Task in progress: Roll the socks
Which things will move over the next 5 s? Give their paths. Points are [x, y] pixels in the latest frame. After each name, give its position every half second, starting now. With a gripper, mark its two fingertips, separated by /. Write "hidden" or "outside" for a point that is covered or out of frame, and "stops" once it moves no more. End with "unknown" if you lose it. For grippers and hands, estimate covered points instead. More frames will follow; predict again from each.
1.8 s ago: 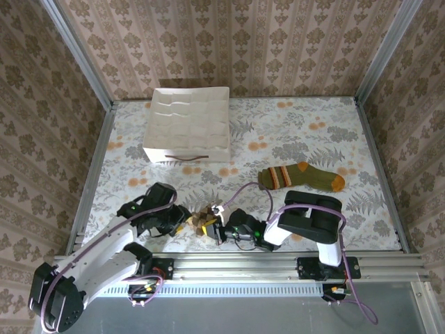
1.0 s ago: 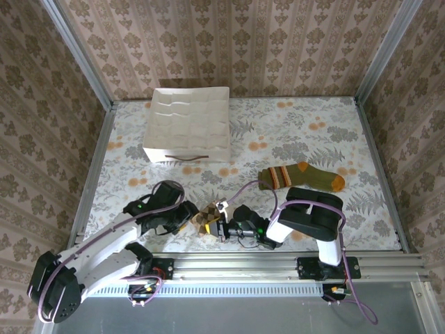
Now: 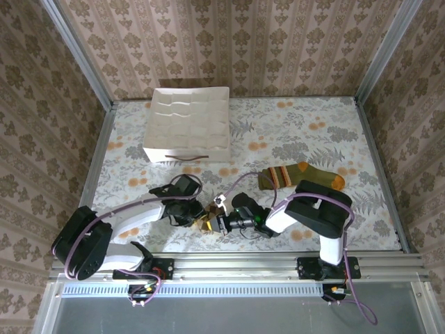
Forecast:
brown argyle socks: [207, 219] [207, 219] [207, 219] [207, 218] [207, 215] [208, 214] [210, 214] [213, 215] stops
robot's left gripper: [197, 221]/[202, 218] [191, 222]/[194, 219] [192, 222]/[196, 220] [193, 223]/[197, 220] [188, 218]/[202, 206] [189, 221]/[200, 210] [198, 220]/[204, 215] [205, 216]/[207, 215] [205, 217]/[207, 215] [204, 216]/[206, 215] [191, 216]/[207, 204]
robot's right gripper: [209, 223]/[210, 223] [215, 218]/[221, 210] [202, 232]/[210, 223] [199, 226]/[204, 223] [203, 223]/[205, 222] [207, 223]/[208, 222] [209, 221]/[211, 221] [221, 217]/[228, 212] [214, 223]/[223, 217] [212, 220]/[219, 215] [217, 218]/[218, 218]

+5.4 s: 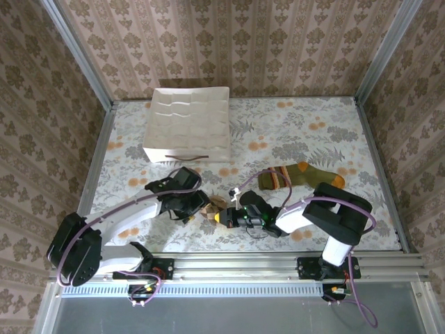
robot's left gripper: [194, 215]/[206, 205] [200, 216]/[209, 209] [205, 213]/[206, 212] [205, 212]/[206, 211] [205, 212]/[206, 211] [193, 215]/[205, 204] [188, 212]/[200, 198] [199, 214]/[211, 201] [210, 205]/[213, 201] [204, 209]/[206, 206] [204, 208]/[206, 206]
robot's right gripper: [220, 217]/[220, 217] [218, 216]/[218, 216] [220, 223]/[228, 218] [215, 221]/[222, 210] [209, 217]/[215, 208] [213, 211]/[213, 210] [216, 207]/[216, 206] [218, 203]/[218, 203] [220, 202]/[223, 201] [224, 210]/[232, 201] [207, 214]/[214, 203]

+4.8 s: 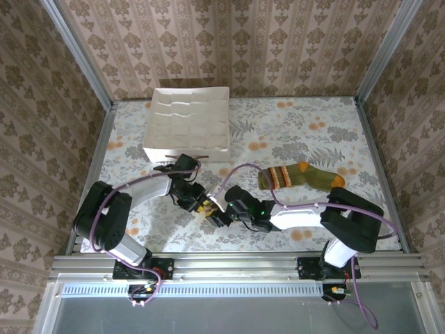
brown argyle socks: [210, 209] [209, 208] [207, 203] [208, 199] [208, 193] [204, 166] [200, 138] [173, 134] [158, 140] [157, 146] [157, 150]
robot's left gripper: [204, 208]/[206, 206] [203, 209]/[207, 205] [193, 209]/[203, 194] [198, 202]/[208, 186] [202, 200]/[210, 188] [212, 191]/[213, 190] [195, 135]/[197, 133] [163, 125]/[166, 123] [149, 135]/[152, 133] [152, 140]/[155, 138] [147, 146]/[162, 139]
robot's right gripper: [208, 213]/[216, 202] [207, 209]/[212, 203] [207, 203]/[210, 200] [211, 198]/[213, 197] [213, 196]/[215, 196] [219, 193]/[224, 193] [253, 151]/[264, 147] [259, 151]/[271, 147] [259, 154]/[271, 150] [258, 157]/[270, 153] [257, 158]/[269, 154]

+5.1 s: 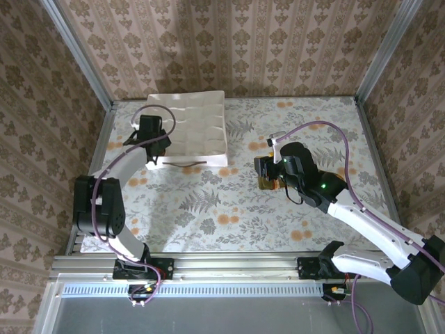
green and orange striped socks: [301, 177] [301, 177] [293, 176] [271, 182] [255, 193] [251, 191] [239, 186] [235, 184] stops
robot's left gripper: [146, 146]/[162, 139] [146, 133]/[159, 125] [206, 177]/[217, 173] [192, 174]/[202, 169] [203, 182]/[213, 177] [206, 187]/[215, 182] [204, 186]/[212, 181] [218, 196]/[224, 193] [218, 207]/[222, 205] [215, 208]/[218, 205] [203, 205]/[210, 199]
robot's right gripper: [257, 158]/[269, 154] [263, 159]/[274, 156] [277, 166]/[287, 169] [229, 194]/[239, 192] [244, 182]/[254, 182] [240, 177]/[250, 178] [231, 172]/[240, 172] [238, 214]/[245, 202] [231, 225]/[234, 209] [224, 223]/[225, 213] [222, 215]/[222, 215]

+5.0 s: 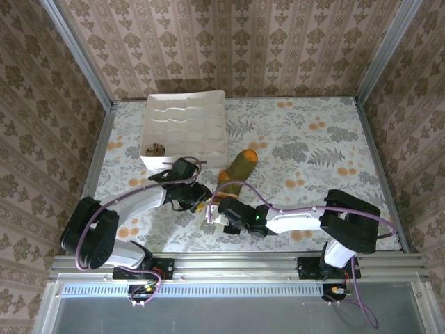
green and orange striped socks: [234, 182] [234, 180] [233, 180] [233, 180] [230, 183] [224, 191] [224, 191] [225, 189] [226, 186] stops
robot's left gripper: [203, 206]/[210, 199] [195, 209]/[201, 203] [203, 205]/[209, 199] [206, 205]/[212, 199] [209, 202]/[209, 202] [201, 217]/[201, 217] [201, 218]/[201, 218] [191, 217]/[197, 208] [200, 211]/[205, 204] [205, 209]/[210, 202] [209, 206]/[211, 204]
robot's right gripper: [222, 215]/[223, 215] [220, 204]/[220, 204] [222, 202]/[222, 202] [221, 202]/[221, 202] [222, 211]/[226, 204] [217, 233]/[217, 221] [212, 221]/[212, 215] [214, 215]/[214, 214] [217, 210]/[218, 209] [219, 208]/[219, 207] [220, 208]/[223, 206]

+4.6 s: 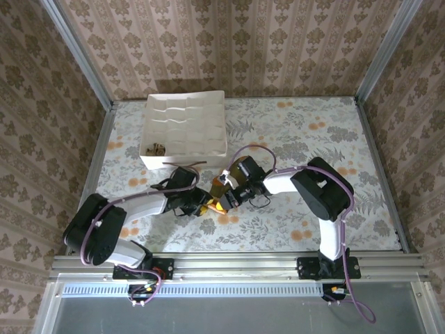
green and orange striped socks: [227, 184] [228, 184] [229, 184] [228, 184] [228, 183] [228, 182] [228, 182] [229, 183] [226, 191] [224, 197] [223, 196]
robot's left gripper: [207, 208]/[211, 202] [209, 207]/[211, 204] [209, 206]/[211, 205] [208, 206]/[210, 204] [195, 210]/[203, 202] [196, 212]/[205, 201] [206, 208]/[214, 198] [215, 201]/[216, 200] [209, 216]/[210, 215] [208, 218]/[208, 218] [204, 219]/[207, 214]
robot's right gripper: [219, 207]/[220, 207] [224, 212]/[228, 207] [222, 220]/[223, 207] [219, 206]/[219, 203] [218, 204]/[218, 204] [219, 204]/[219, 204] [223, 203]/[223, 203] [224, 203]/[224, 203] [224, 224]/[228, 211] [217, 228]/[219, 215] [217, 217]/[217, 216]

